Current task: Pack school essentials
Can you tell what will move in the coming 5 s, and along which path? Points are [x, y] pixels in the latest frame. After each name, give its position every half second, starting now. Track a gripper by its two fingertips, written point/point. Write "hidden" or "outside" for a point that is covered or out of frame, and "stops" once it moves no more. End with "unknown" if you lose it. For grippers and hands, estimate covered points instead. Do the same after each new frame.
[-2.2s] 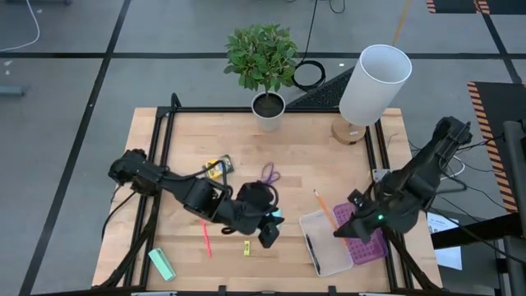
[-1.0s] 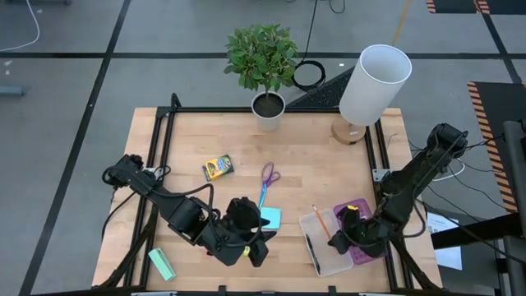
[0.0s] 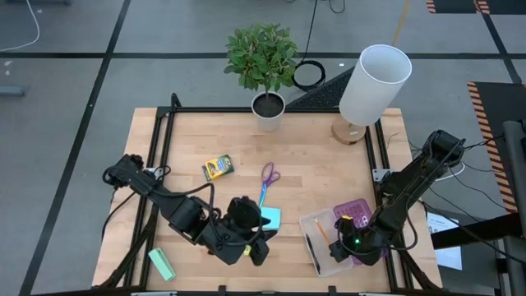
orange pencil: [329, 243] [327, 241] [326, 240] [322, 241] [317, 244] [312, 246] stops
robot's left gripper: [271, 222]/[278, 232] [272, 221]/[278, 231] [272, 220]/[278, 231] [273, 220]/[279, 231] [273, 220]/[279, 231] [271, 220]/[278, 230] [238, 218]/[248, 225] [217, 241]/[228, 244] [201, 243]/[212, 245] stops
robot's right gripper: [331, 255]/[332, 254] [330, 253]/[331, 253] [328, 251]/[329, 251] [327, 252]/[329, 251] [324, 252]/[329, 250] [317, 258]/[320, 256] [314, 265]/[316, 263] [338, 235]/[339, 232] [351, 222]/[350, 218] [348, 220]/[347, 216] [345, 214]/[344, 211]

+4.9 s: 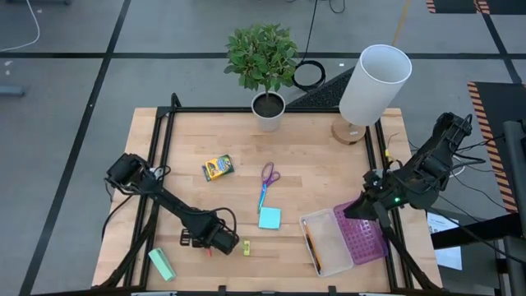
pink pen: [205, 236] [210, 234] [212, 231] [219, 222] [226, 218] [236, 211] [243, 201] [247, 190] [256, 185] [266, 180] [274, 175]
robot's left gripper: [203, 244]/[213, 245] [210, 242]/[213, 243] [212, 242]/[214, 243] [219, 234]/[220, 234] [223, 230]/[224, 231] [229, 224]/[230, 225] [235, 210]/[235, 211] [236, 192]/[236, 194] [231, 176]/[232, 177] [248, 182]/[248, 183] [252, 181]/[252, 183]
robot's right gripper: [345, 216]/[345, 212] [343, 209]/[342, 205] [343, 209]/[342, 205] [343, 209]/[342, 205] [338, 203]/[338, 200] [320, 208]/[320, 205] [292, 208]/[293, 204] [280, 190]/[282, 182] [284, 170]/[284, 158] [288, 170]/[286, 156] [284, 174]/[283, 160]

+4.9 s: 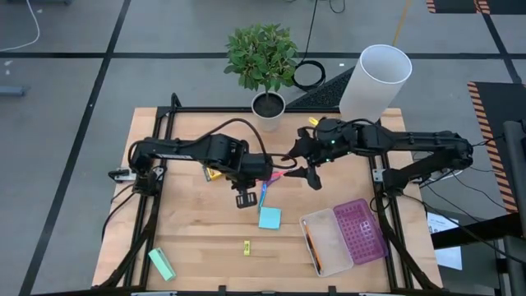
pink pen: [274, 175] [274, 175] [274, 175] [274, 175] [283, 177] [299, 192] [319, 221] [330, 228] [331, 223] [328, 224] [317, 240]
robot's left gripper: [251, 181]/[252, 183] [252, 181]/[252, 182] [252, 181]/[252, 182] [252, 181]/[252, 183] [245, 180]/[249, 193] [244, 184]/[249, 196] [242, 196]/[247, 208] [239, 213]/[245, 226] stops
robot's right gripper: [285, 174]/[283, 160] [283, 177]/[282, 167] [283, 174]/[282, 170] [282, 173]/[282, 171] [295, 173]/[295, 172] [320, 182]/[320, 181] [339, 222]/[339, 221] [342, 230]/[342, 229] [337, 223]/[337, 222] [332, 224]/[333, 223] [329, 232]/[333, 228]

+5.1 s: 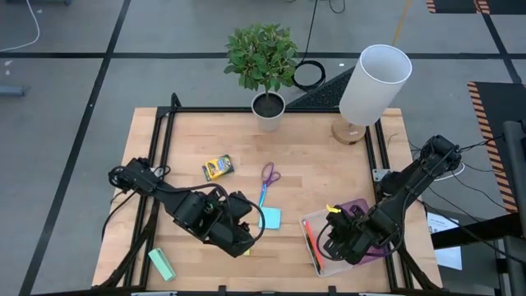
robot's left gripper: [241, 212]/[248, 224] [241, 212]/[249, 224] [249, 203]/[258, 213] [258, 184]/[268, 191] [268, 172]/[278, 178] [267, 166]/[275, 172] [267, 169]/[275, 176] [266, 170]/[274, 177] [265, 172]/[273, 179] [271, 177]/[274, 180] [271, 176]/[274, 179]
robot's right gripper: [329, 234]/[333, 230] [326, 241]/[328, 237] [324, 228]/[326, 223] [336, 214]/[337, 208] [348, 200]/[348, 194] [342, 184]/[343, 180] [340, 179]/[342, 176] stops

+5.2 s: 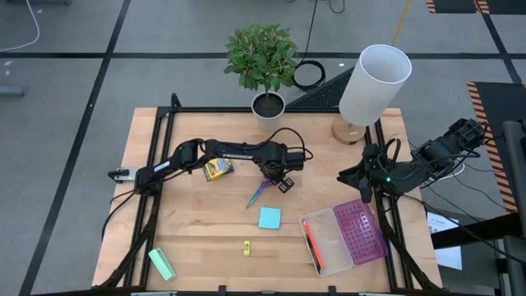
purple-handled scissors: [264, 184] [264, 185] [282, 172] [299, 158] [310, 155] [312, 150] [311, 149] [311, 150] [314, 154] [317, 159] [322, 185]
robot's left gripper: [271, 176]/[274, 179] [271, 176]/[274, 180] [278, 160]/[281, 163] [300, 142]/[304, 144] [313, 142]/[316, 145] [315, 139]/[319, 142] [314, 137]/[318, 140] [315, 140]/[318, 144] [306, 148]/[315, 157] [287, 149]/[293, 159] [260, 158]/[265, 167]
robot's right gripper: [338, 178]/[339, 174] [335, 180]/[337, 176] [338, 182]/[340, 177] [318, 185]/[320, 179] [312, 170]/[317, 162] [304, 167]/[309, 160] [304, 163]/[306, 160] [306, 162]/[306, 161] [312, 162]/[312, 161] [321, 169]/[321, 169] [330, 200]/[330, 199]

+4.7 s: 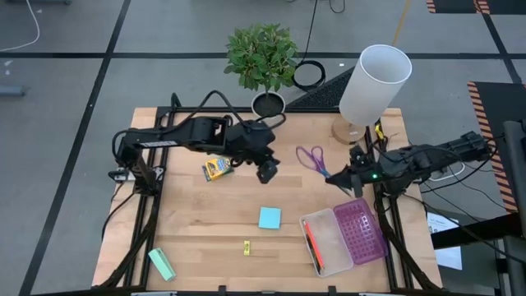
purple-handled scissors: [321, 167] [323, 197] [330, 221] [327, 229] [322, 232] [319, 233] [320, 232] [322, 234] [322, 237] [321, 239] [321, 241]
robot's left gripper: [273, 153]/[279, 163] [259, 158]/[264, 166] [260, 156]/[265, 165] [273, 160]/[280, 167] [273, 177]/[280, 184] stops
robot's right gripper: [326, 180]/[326, 180] [331, 210]/[331, 210] [338, 233]/[338, 233] [335, 240]/[336, 240] [326, 246]/[327, 245] [326, 245]/[326, 245] [326, 246]/[326, 246] [328, 248]/[329, 247] [328, 247]/[331, 245] [329, 254]/[335, 252] [335, 263]/[340, 259]

